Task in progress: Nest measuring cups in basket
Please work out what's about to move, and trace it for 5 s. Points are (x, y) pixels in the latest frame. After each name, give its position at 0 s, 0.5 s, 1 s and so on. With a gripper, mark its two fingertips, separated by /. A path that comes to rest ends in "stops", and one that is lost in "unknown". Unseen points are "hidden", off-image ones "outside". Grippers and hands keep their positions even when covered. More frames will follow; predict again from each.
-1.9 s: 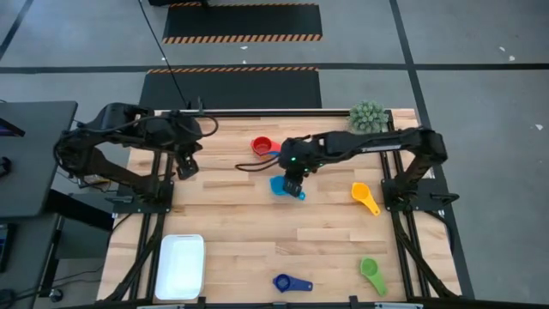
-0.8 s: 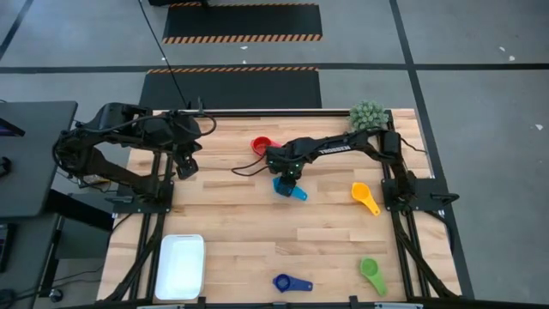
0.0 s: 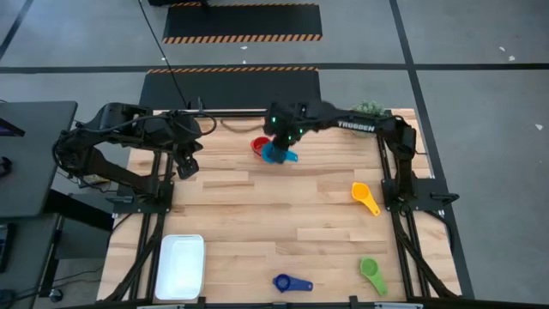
light blue measuring cup: (277, 154) (270, 146) stops
robot's left gripper: (202, 147)/(202, 148) (205, 147)/(205, 147) (205, 146)/(205, 147) (205, 146)/(205, 147) (205, 146)/(205, 147) (205, 146)/(205, 147) (207, 156)/(207, 157) (220, 167)/(220, 167) (225, 167)/(225, 168) (224, 167)/(224, 168) (229, 167)/(229, 167)
robot's right gripper: (274, 147)/(274, 146) (266, 140)/(266, 140) (264, 140)/(265, 139) (264, 139)/(265, 137) (264, 138)/(265, 135) (264, 136)/(264, 135) (282, 125)/(282, 125) (332, 145)/(332, 145) (340, 167)/(341, 165) (356, 187)/(359, 180) (358, 189)/(361, 183)

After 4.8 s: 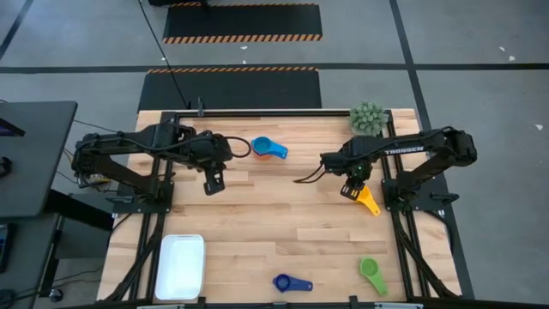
yellow measuring cup: (365, 197) (363, 196) (362, 196) (338, 176) (315, 156) (307, 144) (309, 138) (309, 138) (306, 138) (295, 139) (280, 142)
robot's left gripper: (225, 167)/(225, 168) (232, 166)/(232, 167) (232, 166)/(232, 167) (231, 165)/(232, 166) (225, 159)/(225, 160) (236, 155)/(236, 155) (244, 148)/(244, 148) (255, 148)/(255, 148) (259, 153)/(259, 153) (247, 153)/(247, 153) (238, 162)/(238, 162)
robot's right gripper: (357, 187)/(360, 181) (360, 190)/(364, 184) (353, 188)/(356, 184) (340, 173)/(340, 172) (313, 143)/(313, 143) (300, 128)/(300, 127) (308, 123)/(308, 123) (308, 123)/(308, 123) (307, 124)/(307, 123) (288, 124)/(287, 123) (273, 131)/(273, 131)

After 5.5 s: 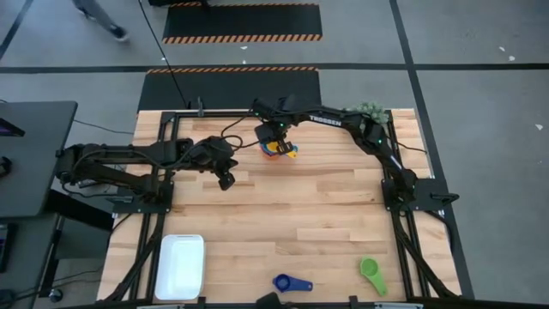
robot's left gripper: (238, 163)/(238, 163) (238, 163)/(238, 163) (238, 163)/(238, 163) (236, 165)/(236, 165) (254, 170)/(254, 170) (275, 169)/(275, 169) (286, 167)/(286, 167) (284, 164)/(284, 164) (282, 156)/(282, 156) stops
robot's right gripper: (271, 139)/(271, 138) (271, 140)/(270, 138) (272, 142)/(269, 136) (274, 129)/(272, 125) (295, 100)/(295, 100) (298, 114)/(298, 114) (290, 126)/(290, 126) (290, 134)/(290, 134) (287, 141)/(287, 141) (286, 136)/(286, 136) (286, 151)/(286, 151)

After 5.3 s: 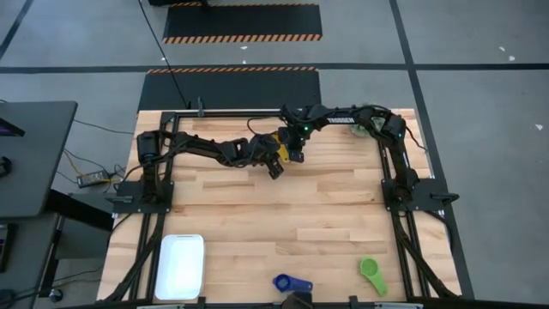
robot's left gripper: (280, 154)/(280, 154) (280, 154)/(280, 154) (276, 161)/(276, 161) (280, 163)/(280, 163) (260, 164)/(260, 164) (247, 189)/(247, 189) (240, 218)/(240, 218) stops
robot's right gripper: (286, 154)/(286, 154) (285, 154)/(285, 154) (292, 154)/(292, 154) (287, 157)/(287, 157) (309, 144)/(309, 144) (340, 160)/(340, 160) (373, 210)/(373, 210) (381, 218)/(380, 217) (373, 232)/(371, 225) (371, 256)/(368, 247) (370, 263)/(368, 254)

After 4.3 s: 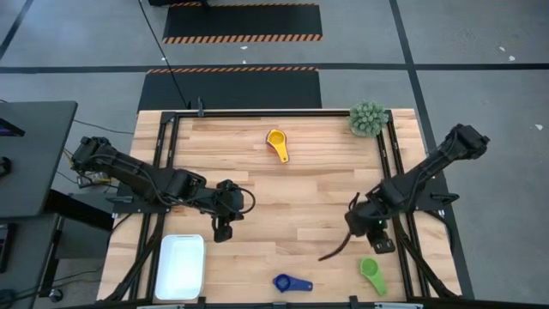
green measuring cup: (372, 274) (372, 274) (372, 275) (351, 244) (330, 213) (313, 187) (301, 169) (289, 151) (282, 141) stops
robot's left gripper: (243, 218)/(243, 218) (243, 218)/(243, 218) (244, 217)/(244, 217) (245, 217)/(245, 217) (242, 213)/(242, 213) (241, 208)/(241, 208) (238, 196)/(238, 196) (239, 190)/(239, 190) (238, 190)/(238, 190) (236, 189)/(236, 189) (231, 196)/(231, 196)
robot's right gripper: (373, 248)/(370, 239) (371, 260)/(369, 251) (368, 267)/(366, 258) (361, 256)/(361, 255) (338, 212)/(338, 211) (298, 163)/(298, 162) (279, 133)/(279, 132) (277, 132)/(277, 131) (277, 132)/(277, 129) (278, 129)/(276, 124) (291, 122)/(291, 121)

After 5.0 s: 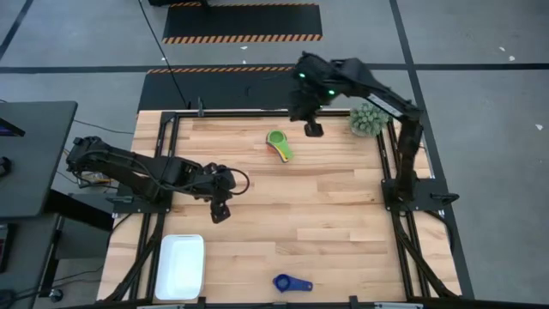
dark blue measuring cup: (292, 283) (292, 283) (292, 283) (292, 283) (292, 283) (294, 286) (298, 289) (300, 291) (302, 292) (299, 290) (297, 289)
robot's left gripper: (231, 196)/(231, 196) (242, 202)/(243, 208) (262, 240)/(261, 249) (271, 260)/(270, 268) (280, 268)/(279, 277) (278, 276)/(278, 285) (286, 278)/(286, 287) (292, 281)/(292, 290) (290, 281)/(291, 289) (289, 284)/(290, 293) (289, 285)/(288, 288)
robot's right gripper: (291, 122)/(291, 121) (308, 140)/(308, 139) (331, 156)/(330, 156) (343, 185)/(343, 185) stops

